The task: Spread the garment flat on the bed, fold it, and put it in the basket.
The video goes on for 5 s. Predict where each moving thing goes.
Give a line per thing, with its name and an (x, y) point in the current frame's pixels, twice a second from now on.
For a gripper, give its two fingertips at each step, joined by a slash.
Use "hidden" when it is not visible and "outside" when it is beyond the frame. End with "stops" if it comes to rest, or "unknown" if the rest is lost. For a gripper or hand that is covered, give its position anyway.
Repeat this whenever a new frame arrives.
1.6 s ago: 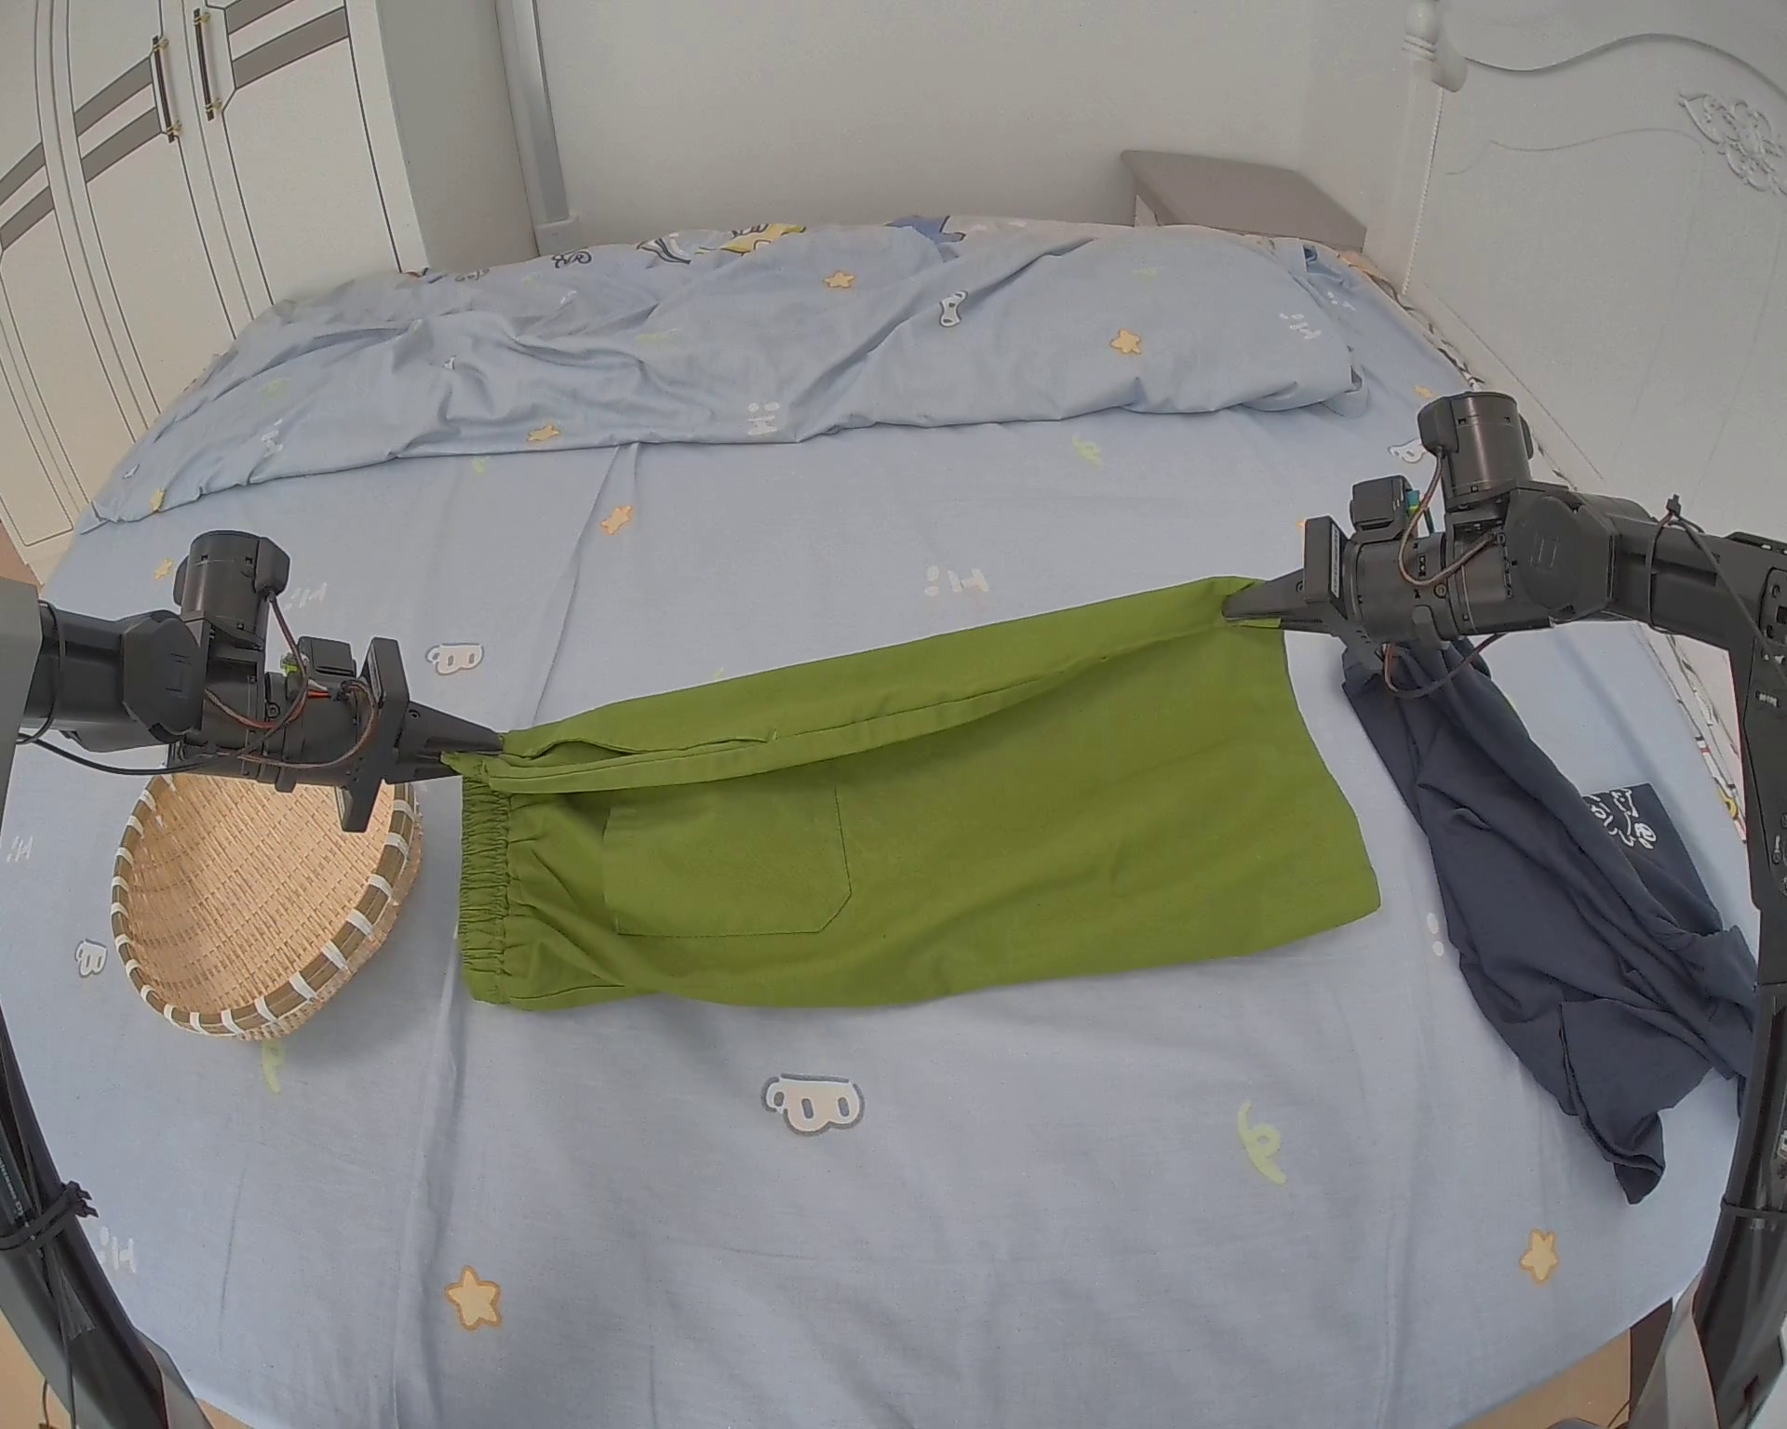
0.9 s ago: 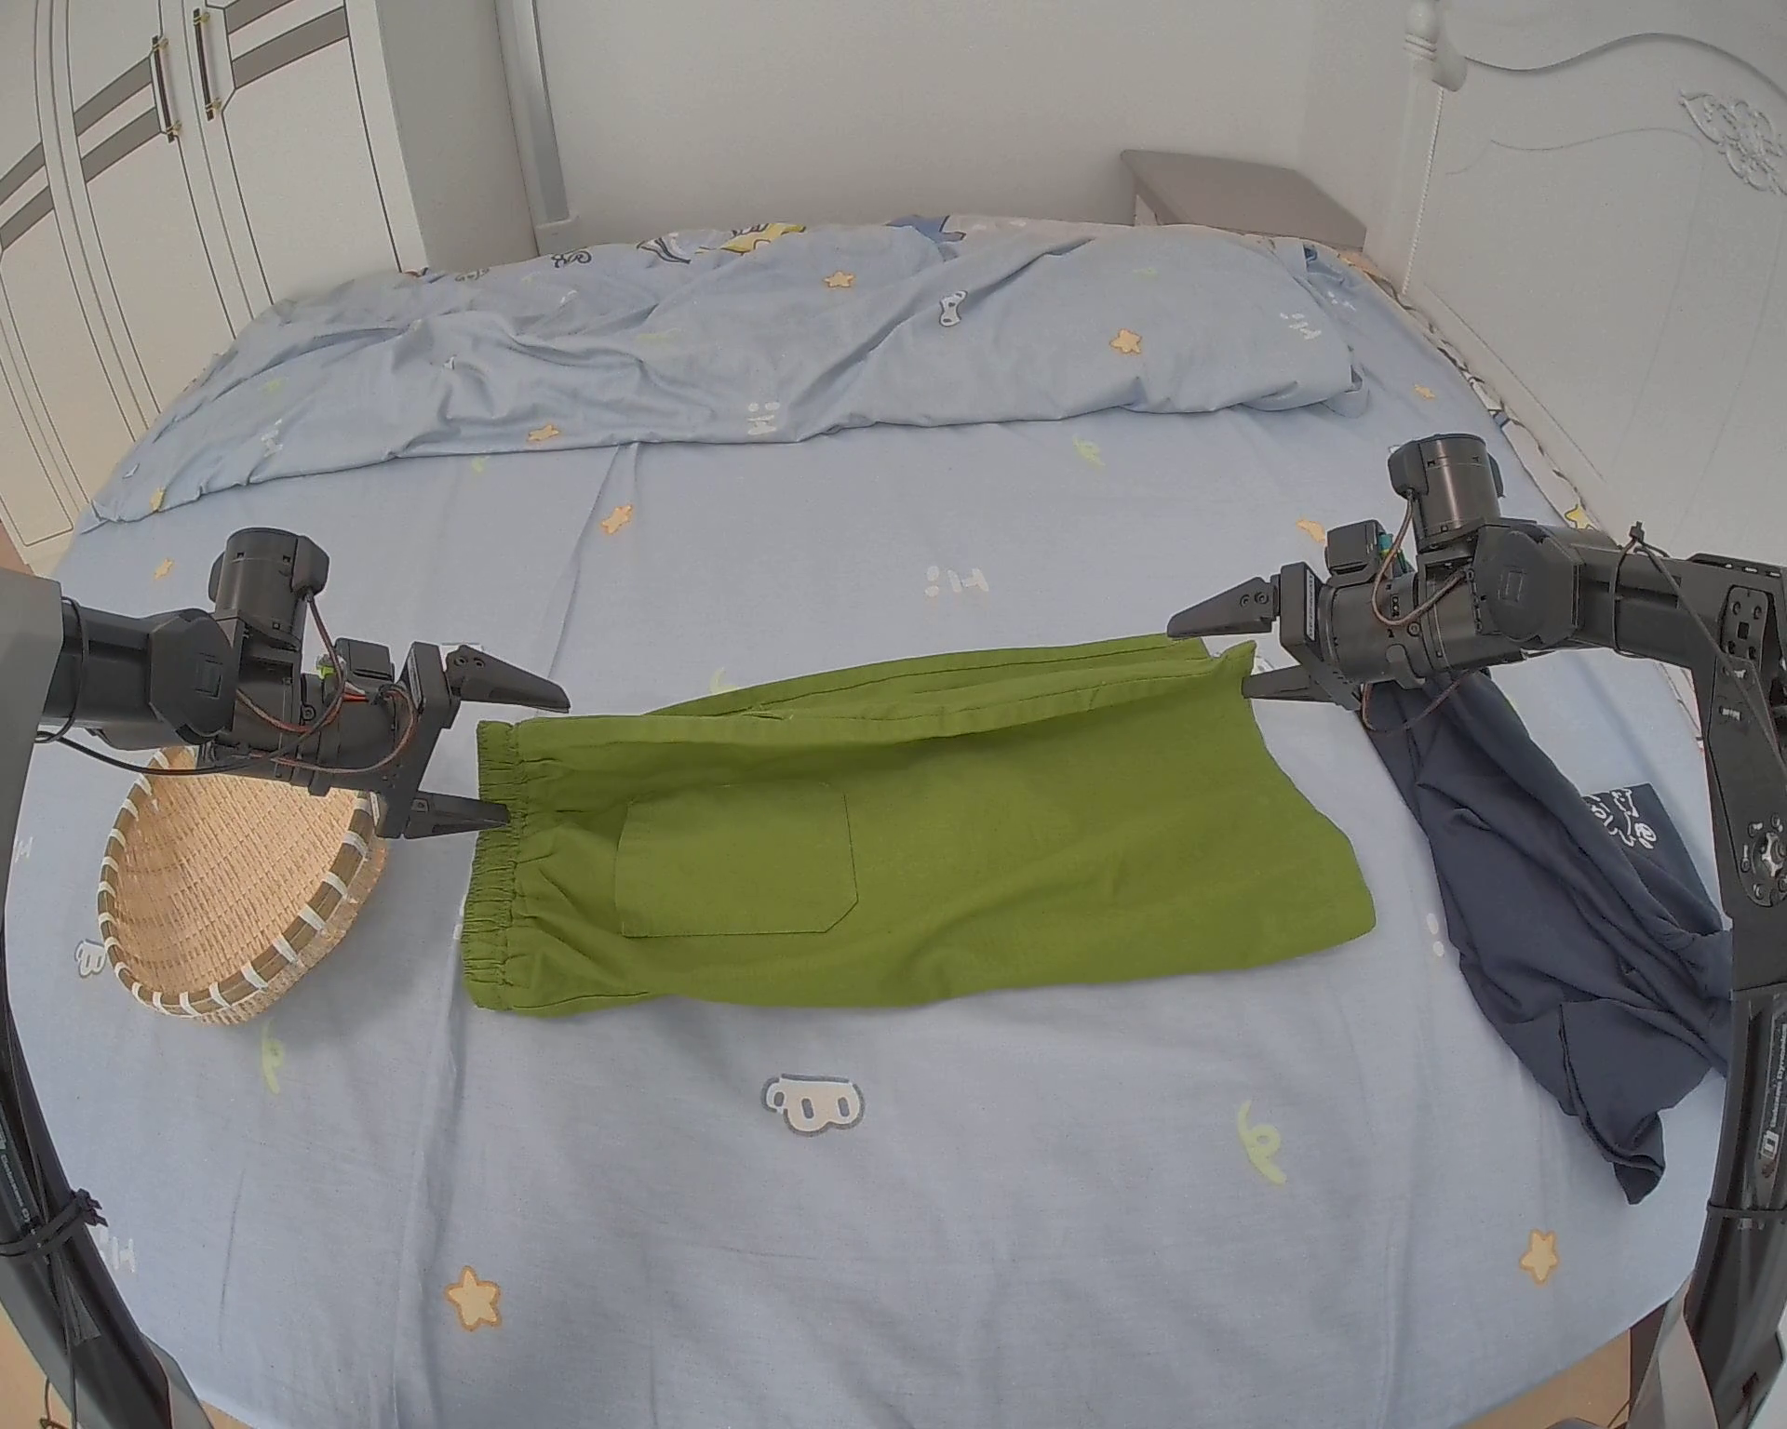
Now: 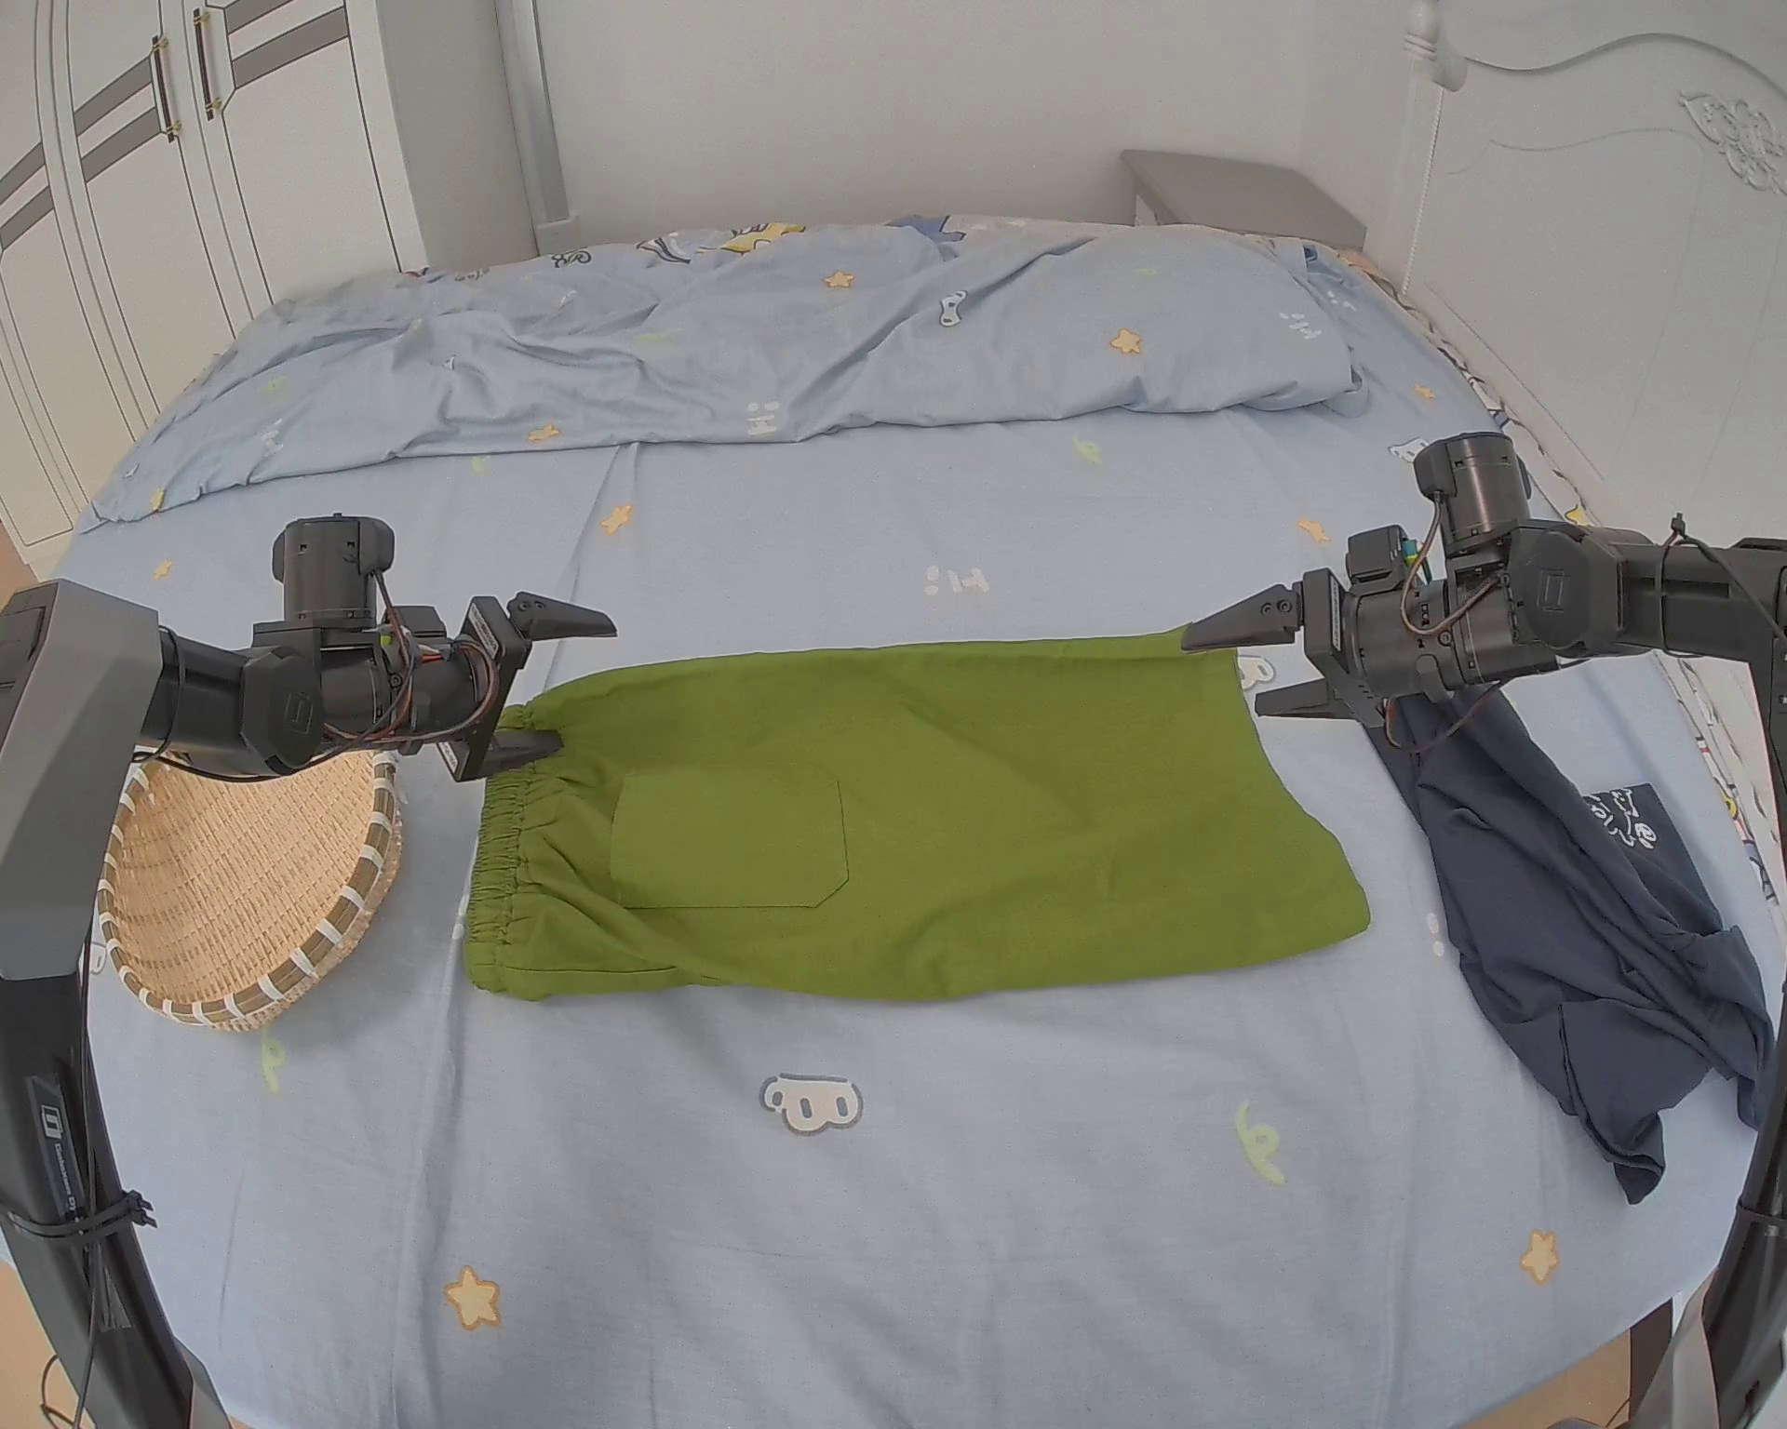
green shorts: (907, 821) (907, 821) (907, 821) (907, 821) (907, 821) (907, 823) (906, 822) (902, 820) (899, 818) (910, 826) (921, 955)
robot's left gripper: (549, 730)/(597, 624) (524, 818)/(575, 712) (465, 861)/(522, 785) (484, 876)/(558, 823) (490, 891)/(567, 842) (524, 894)/(584, 847) (544, 861)/(554, 851) (540, 843)/(551, 833) (538, 841)/(549, 830) (537, 862)/(548, 851) (503, 965)/(515, 955)
robot's right gripper: (1180, 647)/(1250, 704) (1225, 683)/(1293, 746) (1240, 708)/(1308, 770) (1242, 700)/(1309, 762) (1233, 709)/(1301, 770) (1235, 712)/(1303, 773) (1260, 758)/(1327, 817) (1239, 823)/(1305, 876) (1231, 856)/(1257, 885) (1272, 856)/(1277, 862) (1325, 981)/(1330, 986)

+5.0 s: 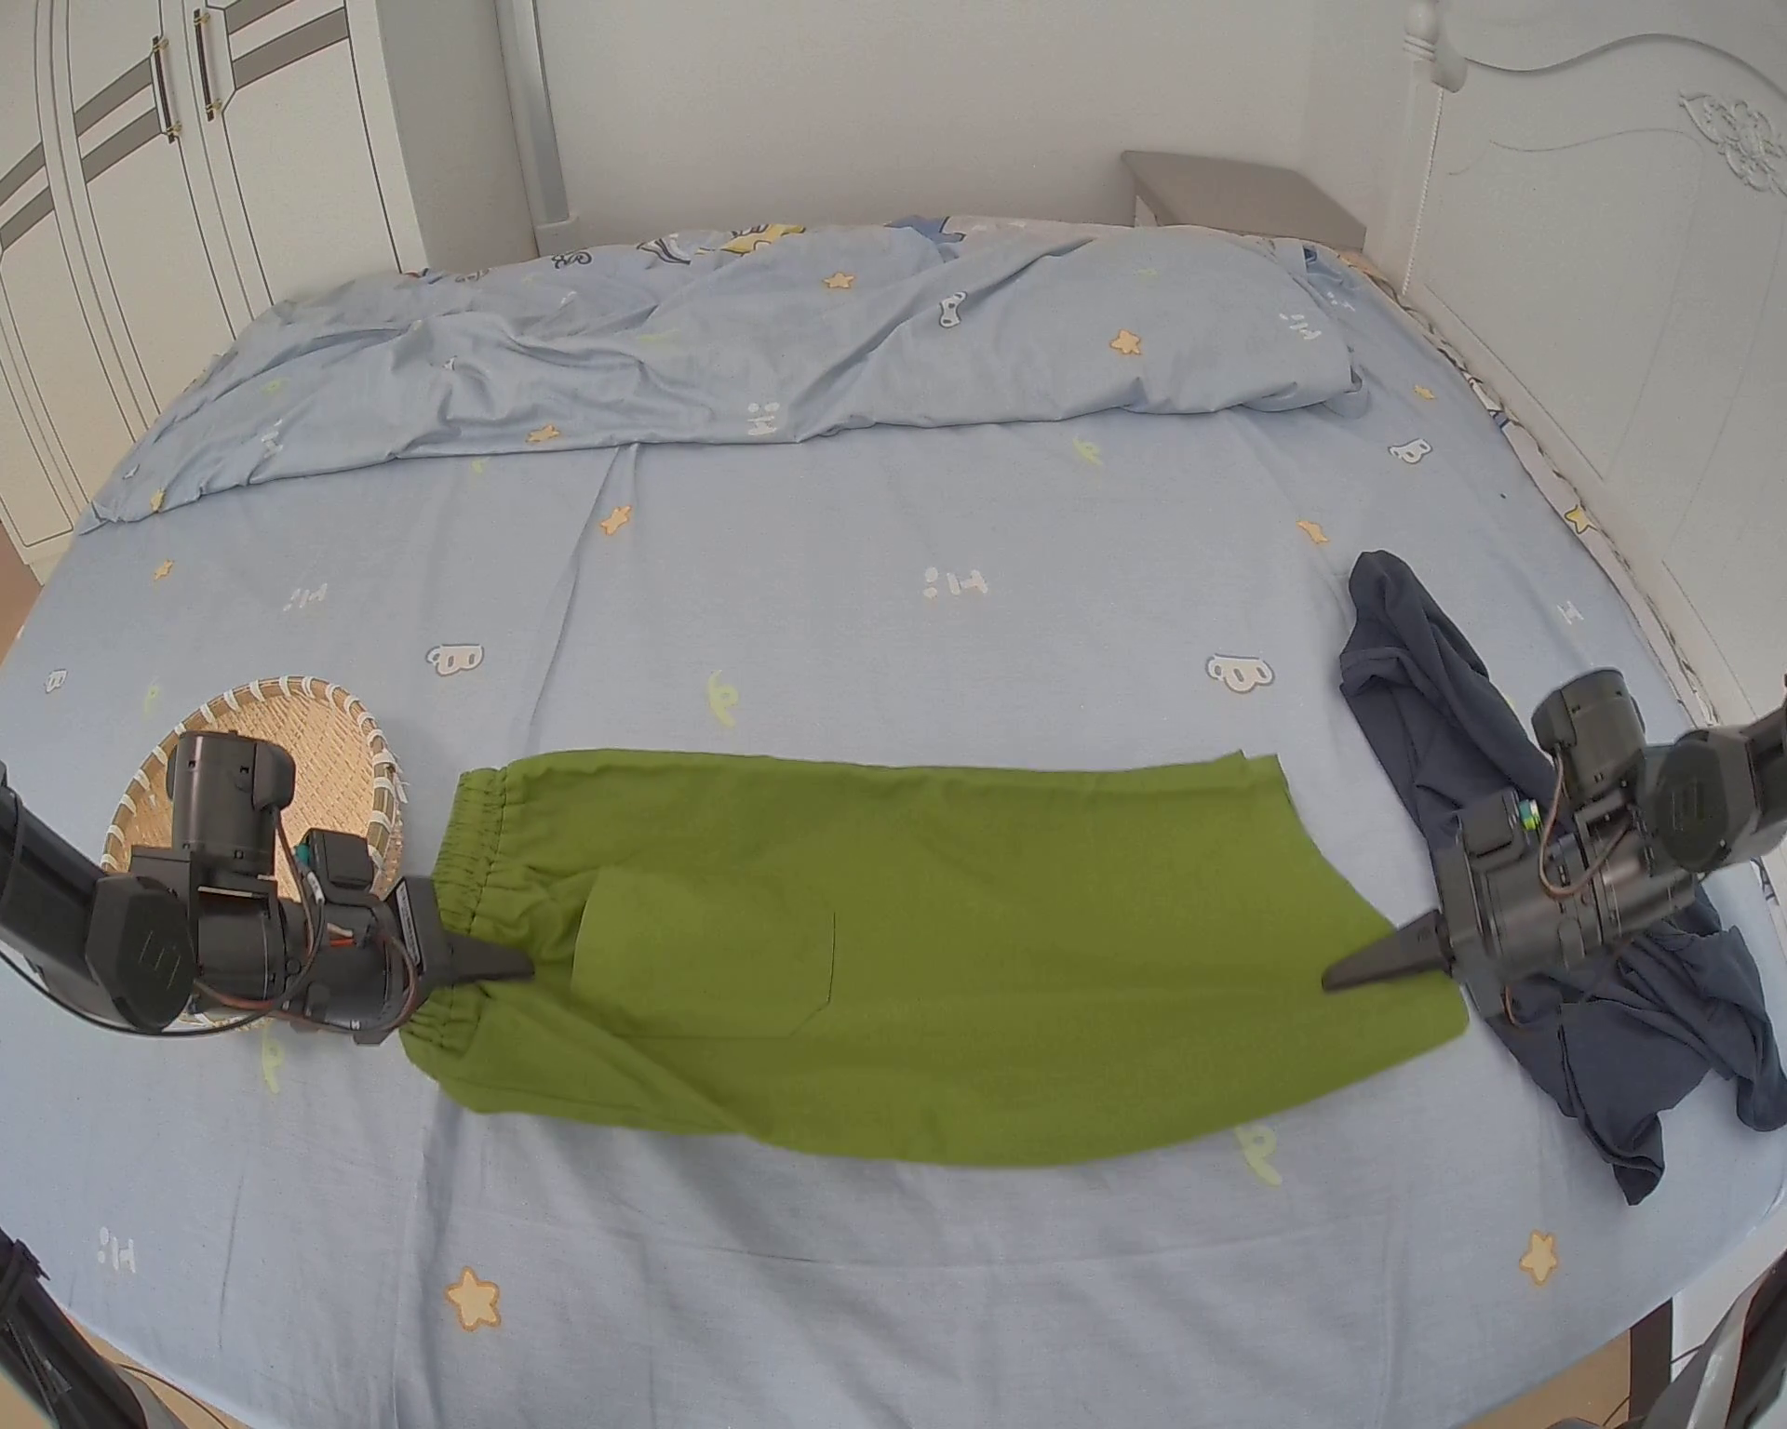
green shorts: (921, 955) (909, 1103) (884, 1219) (801, 1199) (723, 1173) (794, 1178) (865, 1183) (920, 1192) (951, 1208) (968, 1222) (972, 1228)
robot's left gripper: (503, 965)/(515, 955) (469, 1226)/(483, 1221) (454, 1247)/(467, 1244) (357, 1172)/(370, 1171) (284, 1056)/(299, 1057) (420, 1076)/(440, 1089) (698, 1076)/(729, 1082) (905, 1157)/(940, 1159) (1009, 1214)/(1086, 1216) (992, 1176)/(1232, 1154) (745, 1118)/(874, 1093)
robot's right gripper: (1325, 981)/(1330, 986) (1360, 1250)/(1364, 1251) (1345, 1260)/(1390, 1257) (1387, 990)/(1420, 1017) (1398, 903)/(1428, 937) (1400, 903)/(1431, 934) (1375, 932)/(1416, 956) (1360, 949)/(1405, 972) stops

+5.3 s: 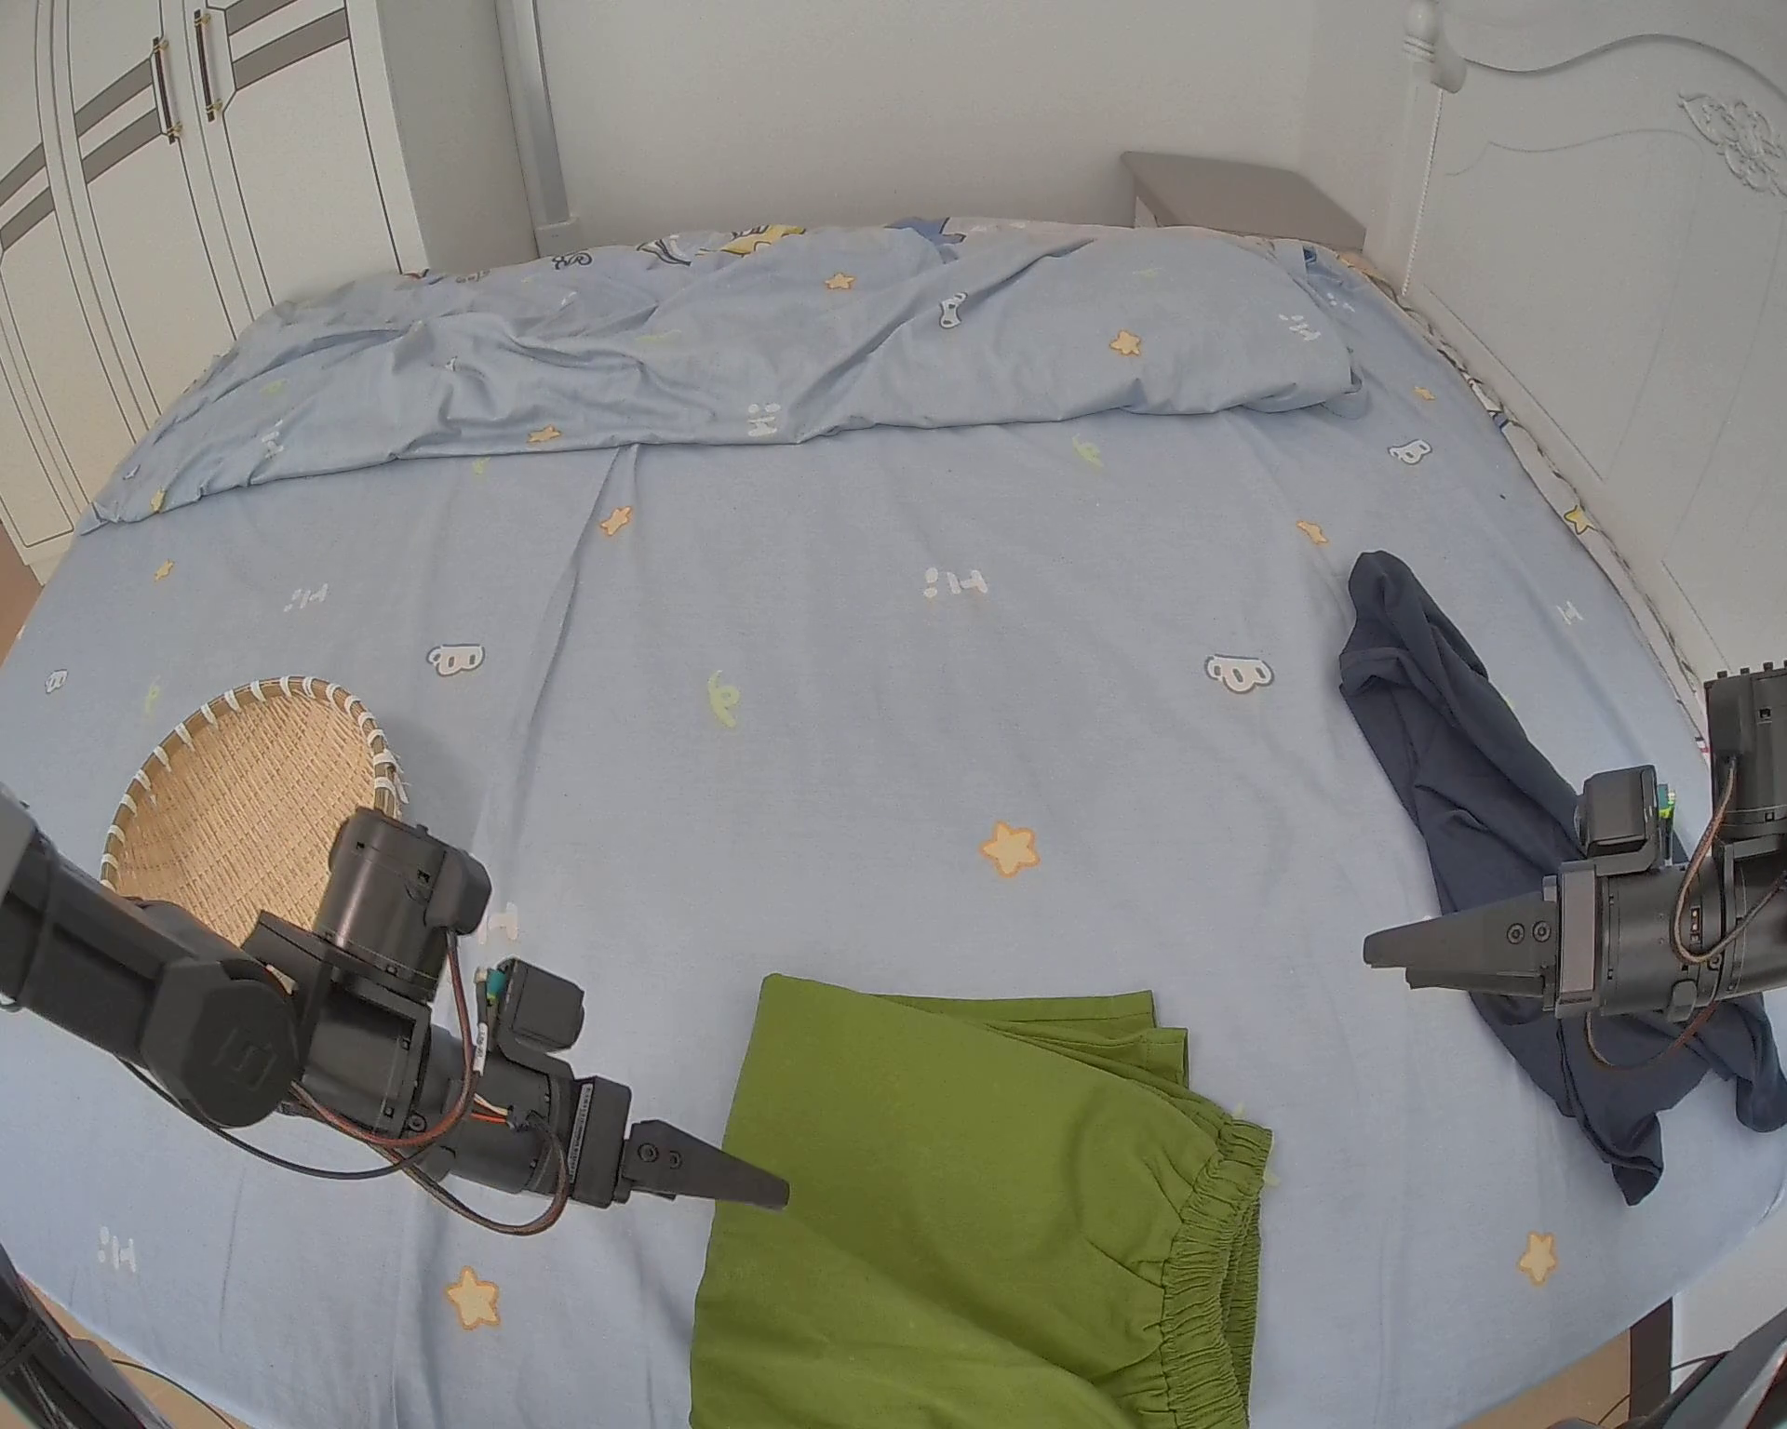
green shorts: (972, 1228) (972, 1228) (972, 1228) (912, 1173) (852, 1118) (801, 1072) (787, 1058) (691, 965) (540, 820) (417, 728) (416, 799)
robot's left gripper: (673, 1172)/(774, 1180) (742, 1240)/(846, 1231) (814, 1246)/(889, 1229) (840, 1220)/(849, 1218) (777, 1116)/(787, 1111) (713, 1006)/(723, 1000) (711, 1008)/(721, 1003) (654, 922)/(663, 918) (436, 640)/(443, 633) (323, 639)/(329, 632) (300, 832)/(305, 825)

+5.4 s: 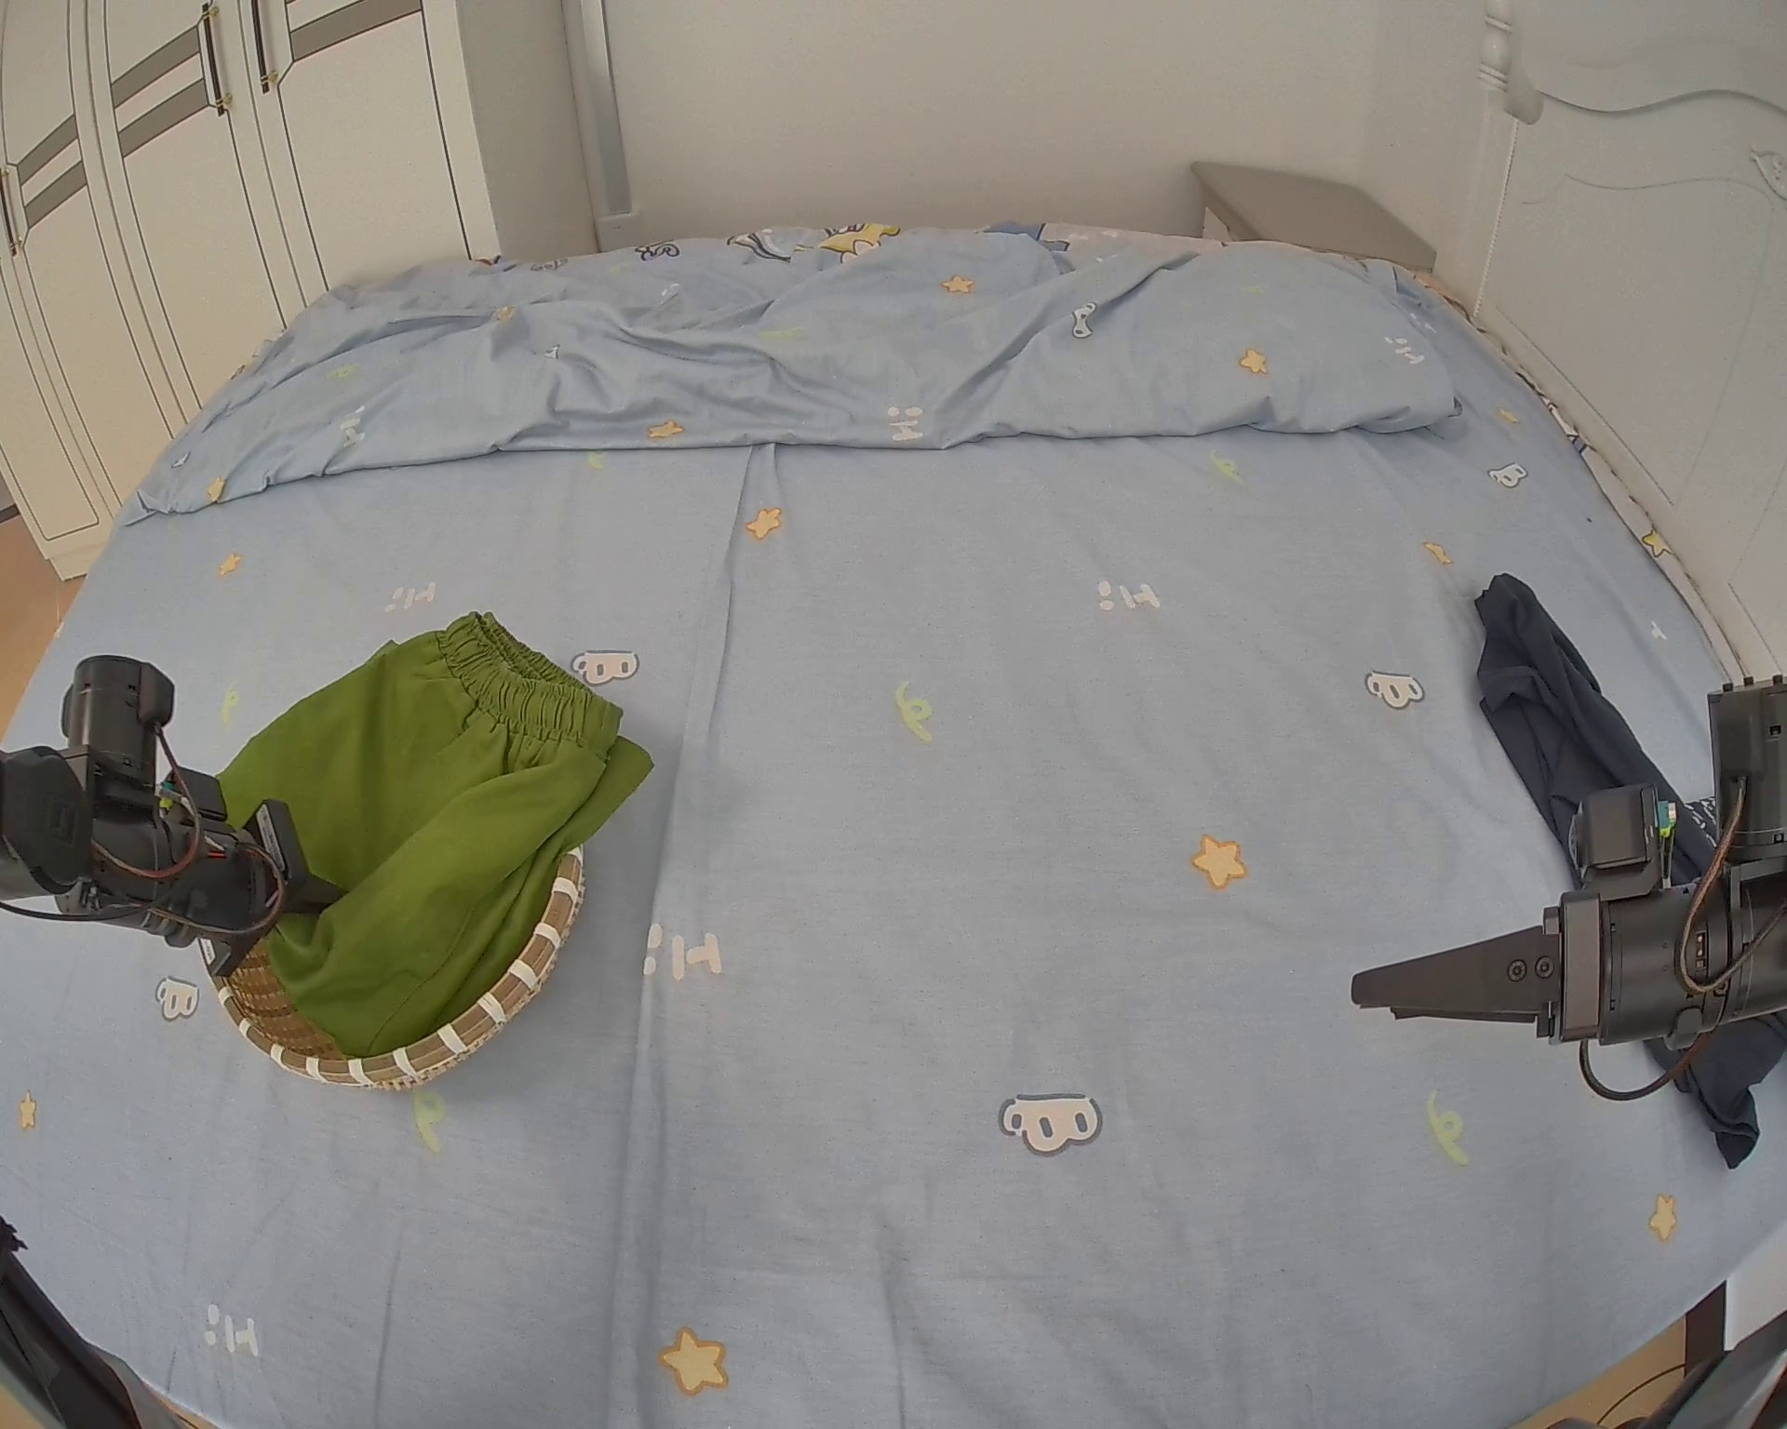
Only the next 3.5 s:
robot's left gripper: (336, 903)/(342, 897) (347, 970)/(408, 915) (249, 993)/(348, 940) (204, 952)/(309, 908) (91, 1141)/(173, 1160) (146, 1276)/(240, 1342) (58, 1185)/(173, 1241) (75, 1195)/(204, 1265)
robot's right gripper: (1349, 994)/(1385, 1002) (1349, 995)/(1385, 1002) (1349, 994)/(1385, 1002) (1393, 1005)/(1443, 987) (1575, 1170)/(1622, 1086) (1603, 1328)/(1670, 1214) (1671, 1204)/(1755, 1131) (1688, 1189)/(1780, 1129)

